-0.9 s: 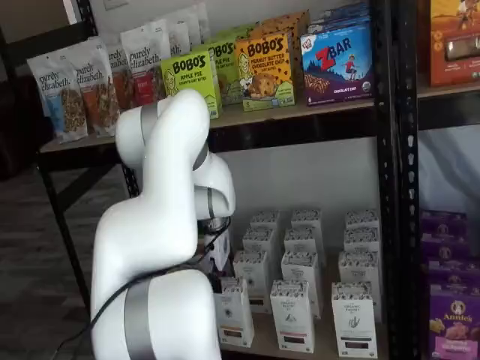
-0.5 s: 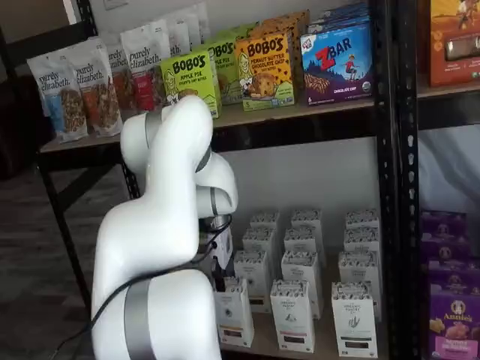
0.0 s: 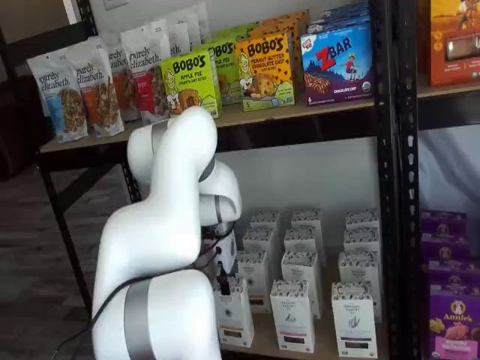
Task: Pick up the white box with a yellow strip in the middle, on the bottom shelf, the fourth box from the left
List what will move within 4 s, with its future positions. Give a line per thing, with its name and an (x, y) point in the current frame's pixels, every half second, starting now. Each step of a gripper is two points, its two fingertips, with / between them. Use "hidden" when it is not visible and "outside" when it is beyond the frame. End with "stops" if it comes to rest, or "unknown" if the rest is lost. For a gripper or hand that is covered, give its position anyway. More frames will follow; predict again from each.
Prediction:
white box with yellow strip: (234, 312) (234, 312) (234, 312) (234, 312) (234, 312) (235, 311) (233, 313) (229, 317) (225, 320)
gripper: (225, 287)/(232, 266) (229, 288)/(236, 267) (231, 292)/(237, 272) (230, 297)/(237, 277) (232, 297)/(238, 280) (232, 297)/(237, 282) (231, 297)/(235, 284) (229, 297)/(232, 286) (221, 302)/(225, 291)

